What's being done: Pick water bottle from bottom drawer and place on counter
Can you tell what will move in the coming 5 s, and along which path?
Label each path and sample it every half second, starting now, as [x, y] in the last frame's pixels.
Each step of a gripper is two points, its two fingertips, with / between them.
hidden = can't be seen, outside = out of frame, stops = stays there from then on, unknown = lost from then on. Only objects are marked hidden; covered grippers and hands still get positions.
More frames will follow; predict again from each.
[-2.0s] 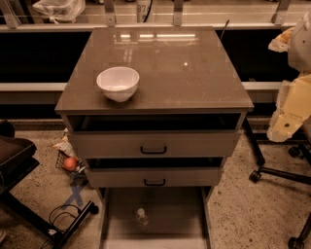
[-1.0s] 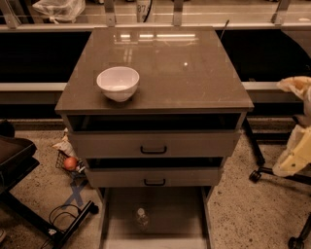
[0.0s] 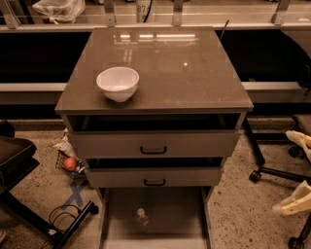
robot gripper: [274, 209]/[287, 133] [263, 214]/[276, 140] [247, 224]/[259, 154] [232, 234]/[244, 167] [218, 243]/[229, 179] [201, 247]/[211, 190] [179, 247]/[186, 196] [166, 247]/[173, 198] [160, 247]/[166, 199] [156, 247]/[162, 198] [150, 244]/[156, 195]

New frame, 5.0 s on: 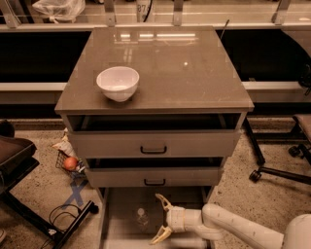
clear plastic water bottle: [142, 220] [142, 220] [142, 220] [142, 220] [142, 220] [142, 220] [139, 222] [140, 219] [141, 215] [143, 205] [147, 195]
robot gripper: [150, 244]/[156, 195] [147, 238]/[154, 192] [146, 237]/[153, 193] [143, 238]/[150, 195] [141, 238]/[147, 197] [132, 230]/[135, 207] [129, 225]/[130, 212] [129, 220]/[131, 207] [129, 215]/[132, 203] [130, 203]/[135, 190] [132, 192]/[138, 178]

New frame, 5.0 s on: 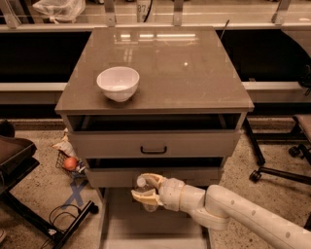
clear plastic water bottle: [147, 195] [146, 190] [146, 171] [147, 146] [148, 120] [147, 104] [143, 58] [148, 30] [153, 20] [159, 11] [158, 11]
robot gripper: [132, 192]/[138, 178] [131, 186]/[138, 172] [130, 165]/[138, 152] [128, 136]/[138, 123] [126, 107]/[138, 94] [123, 91]/[137, 78] [116, 40]/[133, 27] [120, 9]/[137, 0] [132, 5]/[145, 0] [143, 1]/[154, 0] [146, 0]/[154, 0]

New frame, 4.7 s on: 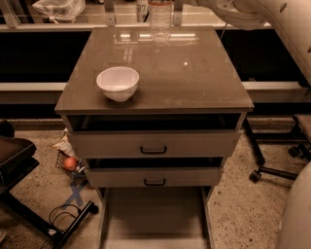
clear plastic water bottle: [160, 7] [157, 12] [157, 20] [159, 28] [159, 34] [159, 37] stops
robot gripper: [147, 0]/[156, 0] [145, 0]/[153, 0] [145, 4]/[152, 1] [147, 10]/[154, 4] [147, 18]/[155, 12] [147, 22]/[154, 16] [146, 24]/[154, 18] [145, 24]/[153, 18] [145, 24]/[153, 18] [146, 24]/[154, 18] [140, 28]/[160, 16]

